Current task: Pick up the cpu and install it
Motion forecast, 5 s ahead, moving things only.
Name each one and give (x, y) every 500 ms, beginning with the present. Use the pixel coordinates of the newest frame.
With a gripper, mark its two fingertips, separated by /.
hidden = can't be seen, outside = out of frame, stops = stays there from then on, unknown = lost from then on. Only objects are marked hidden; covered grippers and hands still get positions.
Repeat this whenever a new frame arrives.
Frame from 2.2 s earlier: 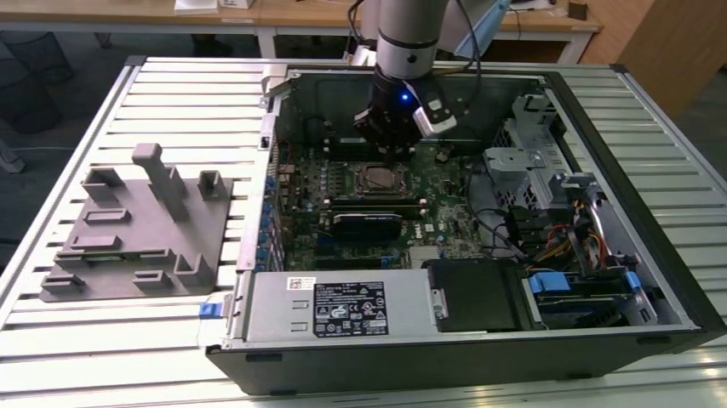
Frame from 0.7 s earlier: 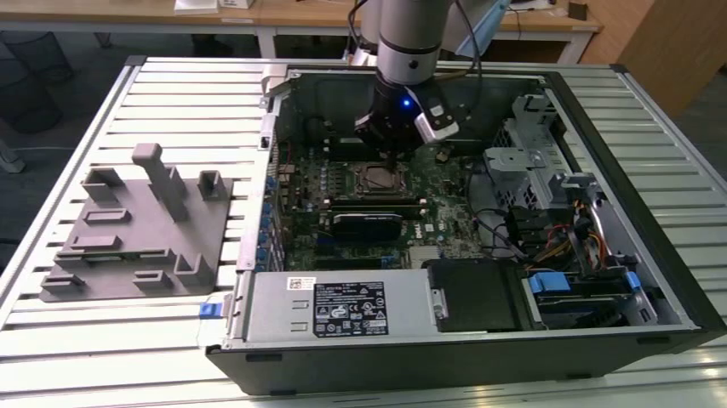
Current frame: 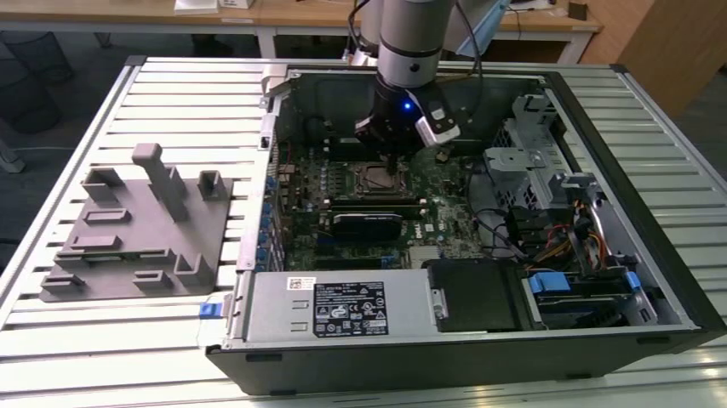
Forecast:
gripper: (388, 174)/(388, 174) (389, 171)/(389, 171) (390, 171)/(389, 171) (391, 177)/(390, 177) (391, 181)/(391, 181) (391, 182)/(391, 182) (392, 183)/(391, 183) (393, 177)/(392, 177) (393, 181)/(393, 181) (394, 188)/(394, 188) (387, 189)/(386, 189)

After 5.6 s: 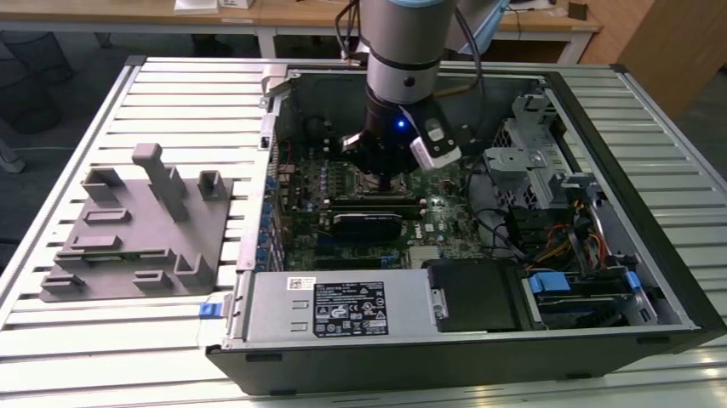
gripper: (382, 194)/(381, 194) (379, 195)/(379, 195) (379, 195)/(379, 195) (378, 195)/(378, 195) (376, 196)/(376, 196) (372, 198)/(372, 198) (369, 200)/(369, 200) (366, 202)/(366, 202) (361, 203)/(361, 203) stops

